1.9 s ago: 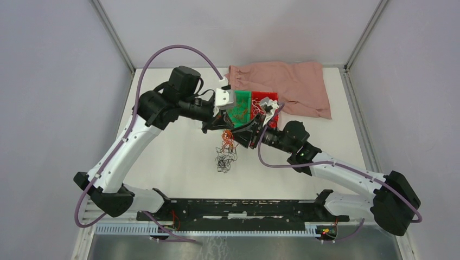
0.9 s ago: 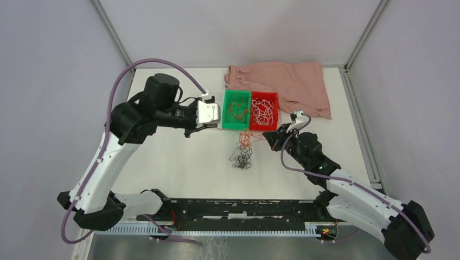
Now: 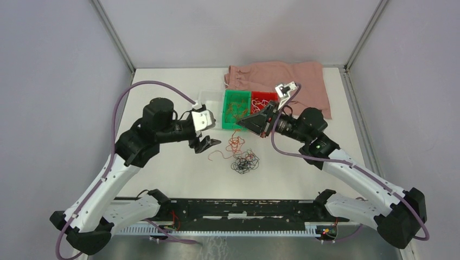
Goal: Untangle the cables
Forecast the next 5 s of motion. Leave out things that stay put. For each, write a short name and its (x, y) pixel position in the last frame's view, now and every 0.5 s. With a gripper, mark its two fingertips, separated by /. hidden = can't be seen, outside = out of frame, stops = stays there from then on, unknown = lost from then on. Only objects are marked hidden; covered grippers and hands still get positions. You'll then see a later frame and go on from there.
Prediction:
orange cable: (234, 146) (234, 150) (234, 154) (232, 154) (230, 151) (228, 144) (227, 142) (228, 141) (226, 141) (225, 138) (225, 123)
robot's left gripper: (216, 122)/(221, 141) (227, 126)/(229, 142) (230, 135)/(231, 138) (230, 132)/(231, 140) (229, 135)/(229, 135) (223, 125)/(223, 125) (223, 125)/(223, 125) (224, 127)/(224, 127) (227, 128)/(227, 128) (229, 120)/(229, 120) (229, 101)/(229, 101)
robot's right gripper: (237, 121)/(237, 121) (229, 130)/(229, 130) (228, 132)/(228, 132) (228, 132)/(228, 132) (227, 131)/(227, 131) (225, 139)/(226, 133) (226, 129)/(230, 123) (224, 122)/(228, 118) (210, 126)/(216, 122) (210, 126)/(217, 122) (215, 134)/(222, 130)

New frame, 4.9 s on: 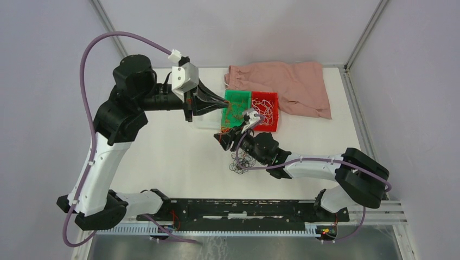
orange cable: (226, 127) (216, 96) (206, 66) (169, 32) (183, 62) (222, 103) (217, 102) (214, 101) (214, 101) (217, 102) (228, 105)
robot's left gripper: (229, 104)/(229, 104) (220, 71)/(220, 71) (194, 21)/(194, 21) outside (178, 16)/(178, 16) (208, 58)/(208, 58) (208, 62)/(208, 62) (208, 63)/(208, 63) (207, 63)/(207, 63) (197, 47)/(197, 47) (184, 23)/(184, 23)
robot's right gripper: (215, 134)/(222, 130) (224, 146)/(230, 142) (236, 153)/(240, 152) (241, 154)/(246, 153) (224, 130)/(236, 119) (213, 139)/(221, 124) (216, 142)/(224, 128) (213, 141)/(218, 131) (219, 135)/(219, 135) (232, 142)/(232, 142) (242, 142)/(242, 142)

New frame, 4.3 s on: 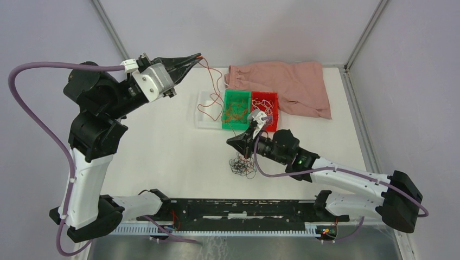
orange cable: (213, 101) (224, 104) (235, 108) (246, 111) (253, 109) (250, 110) (247, 112) (243, 112) (236, 109) stops
robot's left gripper: (202, 55)/(202, 55) (177, 19)/(177, 19) (213, 56)/(213, 56) (237, 66)/(237, 66) (246, 73)/(246, 73) (244, 82)/(244, 82) (237, 101)/(237, 101) (222, 90)/(231, 103) (190, 85)/(200, 96) (181, 92)/(192, 102) (179, 90)/(191, 100)
robot's right gripper: (227, 140)/(227, 140) (239, 144)/(239, 144) (250, 118)/(250, 118) (266, 110)/(266, 110) (281, 108)/(281, 108) (284, 108)/(284, 108) (278, 107)/(278, 107) (261, 88)/(261, 88) (229, 72)/(229, 72) (224, 93)/(224, 93) (228, 102)/(229, 101)

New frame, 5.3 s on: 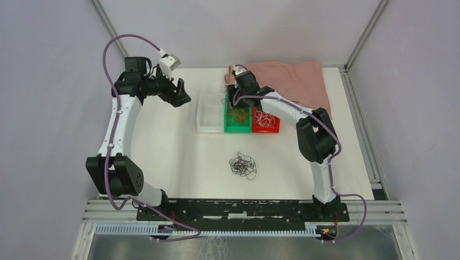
black cable bundle: (243, 166) (243, 166) (243, 166) (241, 166) (236, 167) (230, 168) (224, 165) (215, 152) (216, 148) stops
single black cable: (243, 166) (243, 166) (243, 166) (241, 165) (235, 162) (229, 159) (222, 152) (213, 138) (213, 134) (212, 130) (212, 127)
robot's left gripper: (177, 89)/(190, 99) (177, 88)/(190, 98) (177, 89)/(190, 99) (178, 96)/(190, 107) (179, 96)/(190, 107) (187, 107)/(195, 118) (206, 130)/(208, 145) (208, 139)/(211, 155) (211, 134)/(212, 136) (212, 130)/(212, 130) (216, 124)/(216, 124)
robot's right gripper: (229, 105)/(239, 104) (235, 102)/(244, 99) (238, 121)/(248, 116) (240, 153)/(249, 148) (243, 157)/(245, 156) (235, 148)/(235, 148) (222, 135)/(222, 135) (213, 122)/(213, 122) (211, 119)/(211, 119) (213, 123)/(222, 118) (220, 135)/(226, 123)

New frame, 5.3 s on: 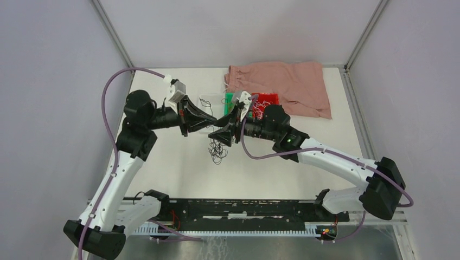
black cable bundle: (217, 149) (218, 142) (212, 140) (209, 140) (212, 145) (212, 147) (212, 151) (225, 157) (222, 164) stops
single black cable: (212, 126) (208, 111) (197, 92) (192, 85) (196, 96) (195, 92) (191, 83) (173, 54) (174, 50) (200, 95) (203, 93)
robot's left gripper: (217, 121)/(217, 121) (214, 102)/(214, 102) (205, 71)/(205, 71) (189, 53)/(189, 53) (202, 70)/(202, 70) (203, 72)/(203, 72) (197, 56)/(197, 56) (153, 11)/(153, 11) (169, 26)/(169, 26) (205, 81)/(205, 81) (204, 79)/(204, 79)
robot's right gripper: (209, 134)/(213, 124) (211, 139)/(214, 135) (216, 145)/(219, 141) (225, 149)/(231, 144) (221, 127)/(228, 113) (198, 127)/(202, 119) (205, 139)/(208, 136) (213, 152)/(217, 149) (211, 146)/(218, 142) (208, 132)/(215, 126) (218, 131)/(226, 126)

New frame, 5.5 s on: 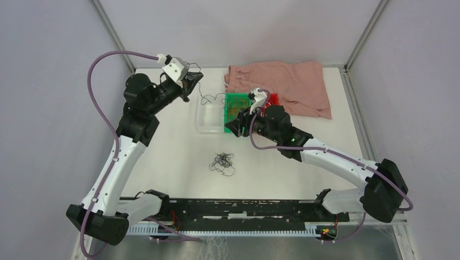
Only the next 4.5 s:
single black cable: (206, 91) (205, 104) (204, 105) (202, 106) (200, 106) (205, 105) (211, 102) (214, 103) (213, 109) (213, 112)
robot's left gripper: (202, 74)/(202, 74) (206, 70)/(206, 70) (204, 68)/(204, 68) (202, 69)/(202, 69) (193, 80)/(193, 80) (206, 81)/(206, 81) (216, 84)/(216, 84) (225, 77)/(225, 77) (211, 96)/(211, 96) (212, 108)/(212, 108)
robot's right gripper: (226, 124)/(233, 120) (237, 122)/(243, 119) (240, 122)/(246, 120) (242, 123)/(248, 121) (242, 123)/(248, 121) (243, 124)/(248, 123) (248, 120)/(253, 119) stops

